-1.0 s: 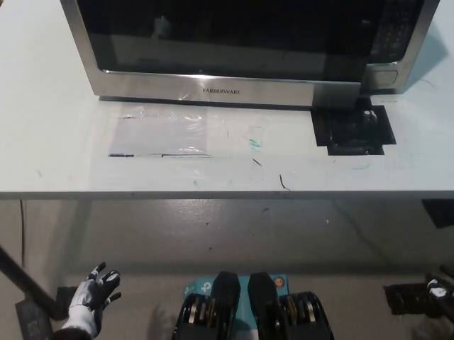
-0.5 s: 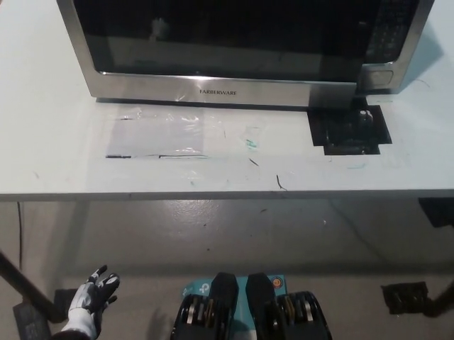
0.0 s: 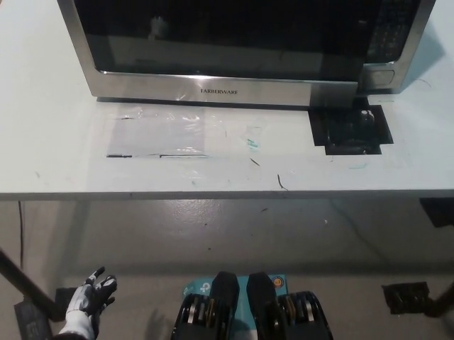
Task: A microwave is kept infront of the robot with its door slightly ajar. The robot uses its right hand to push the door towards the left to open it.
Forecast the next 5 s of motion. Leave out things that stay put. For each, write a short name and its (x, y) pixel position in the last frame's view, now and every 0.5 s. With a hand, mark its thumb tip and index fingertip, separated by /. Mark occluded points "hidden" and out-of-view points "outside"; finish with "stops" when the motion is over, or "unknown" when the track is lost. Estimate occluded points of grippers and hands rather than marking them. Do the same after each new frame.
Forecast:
microwave door with steel frame and dark glass: (221, 41) (221, 41) (221, 41) (221, 41) (216, 47) (212, 64) (207, 88) (191, 113) (170, 130) (150, 138) (144, 140)
right robot hand: outside (445, 47)/(453, 25) (390, 33)/(414, 13) (353, 30)/(380, 20) (341, 57)/(366, 47) (337, 108)/(360, 90) (319, 176)/(335, 147) (289, 222)/(300, 191) (294, 230)/(304, 202) (375, 234)/(387, 232) (443, 289)/(453, 280)

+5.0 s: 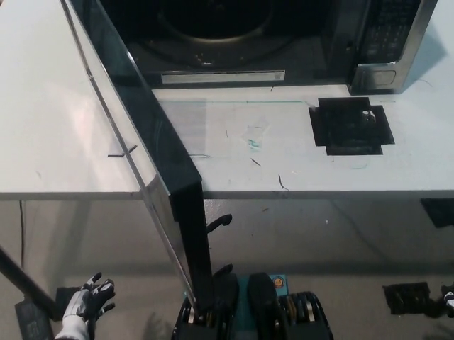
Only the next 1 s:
microwave door with steel frame and dark glass: (144, 140) (149, 139) (153, 137)
right robot hand: (443, 289)/(453, 280) (432, 278)/(440, 276) (425, 278)/(435, 274)

